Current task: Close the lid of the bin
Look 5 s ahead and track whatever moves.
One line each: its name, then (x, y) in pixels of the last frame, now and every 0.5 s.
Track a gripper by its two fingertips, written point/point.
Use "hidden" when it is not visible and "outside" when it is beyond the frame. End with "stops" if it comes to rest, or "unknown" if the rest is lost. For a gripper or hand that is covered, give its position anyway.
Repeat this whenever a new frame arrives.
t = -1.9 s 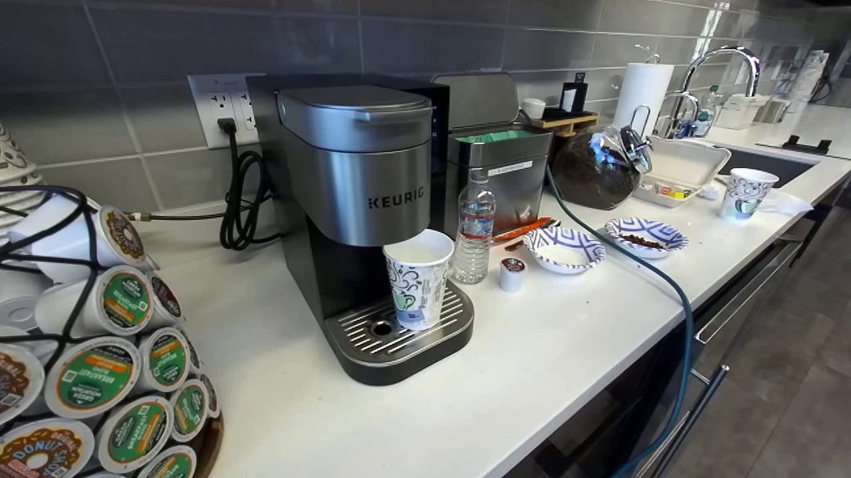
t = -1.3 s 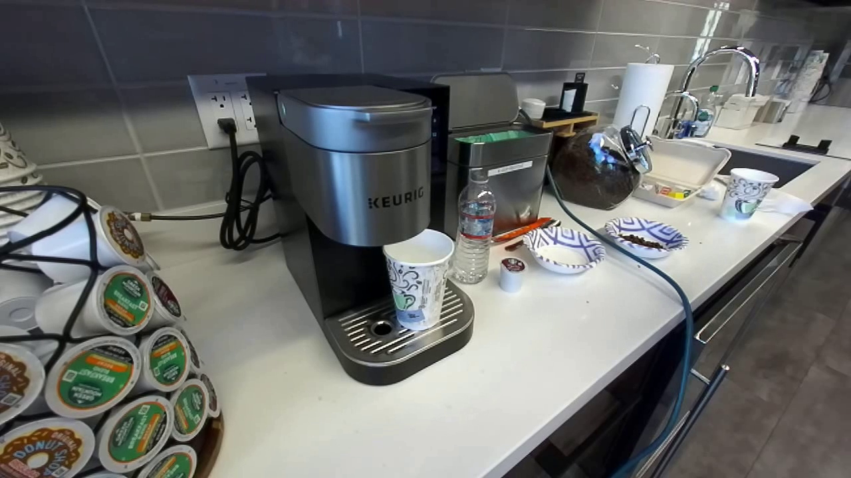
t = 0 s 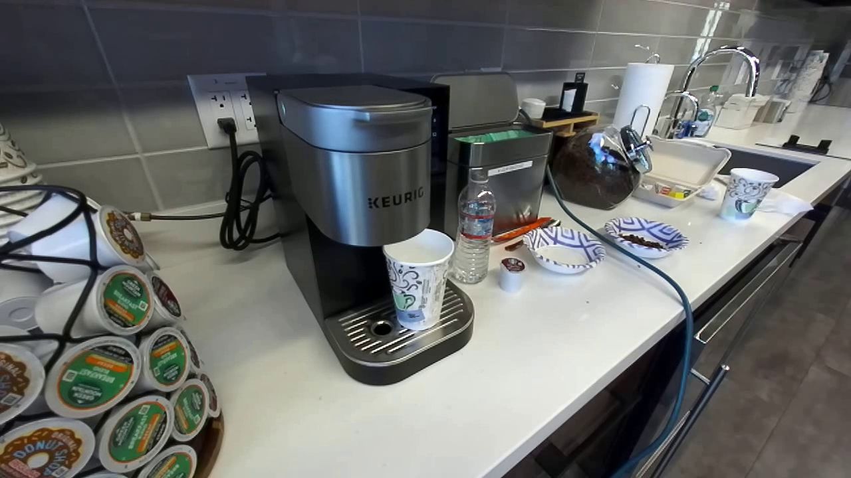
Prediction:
gripper: outside (766, 47)/(788, 47) (689, 27)/(727, 21) (691, 33)/(746, 19) (657, 39)/(698, 24) (602, 69)/(615, 61) (563, 83)/(566, 70) (556, 85)/(558, 74) (532, 81)/(531, 73) (523, 78)/(522, 69) (524, 80)/(524, 70)

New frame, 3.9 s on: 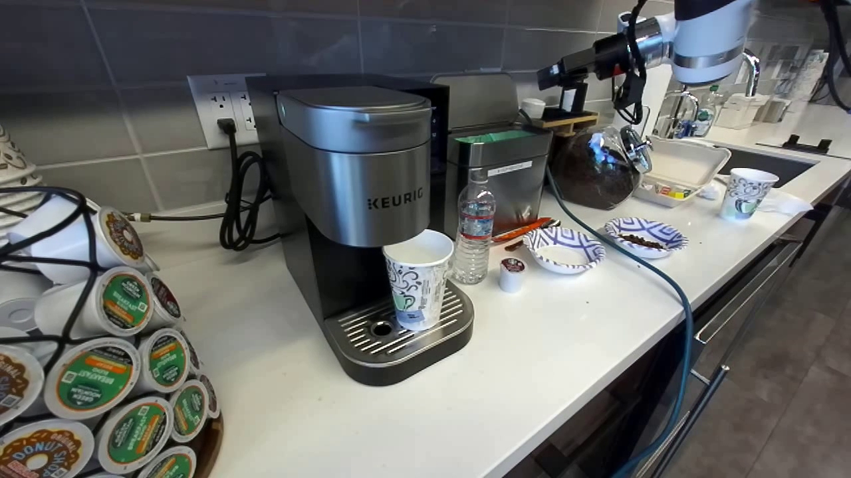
grey metal bin lid: (476, 101) (476, 101) (476, 101) (476, 101) (476, 101) (476, 101) (476, 101) (480, 101) (490, 105) (491, 108) (495, 114)
gripper: (537, 86)/(537, 78) (524, 76)/(523, 67) (525, 79)/(525, 69) (522, 79)/(521, 71) (524, 72)/(517, 71) (519, 79)/(512, 79) (512, 90)/(506, 92) (504, 97)/(503, 97) (508, 92)/(512, 85) (523, 108)/(523, 96) (528, 121)/(528, 106)

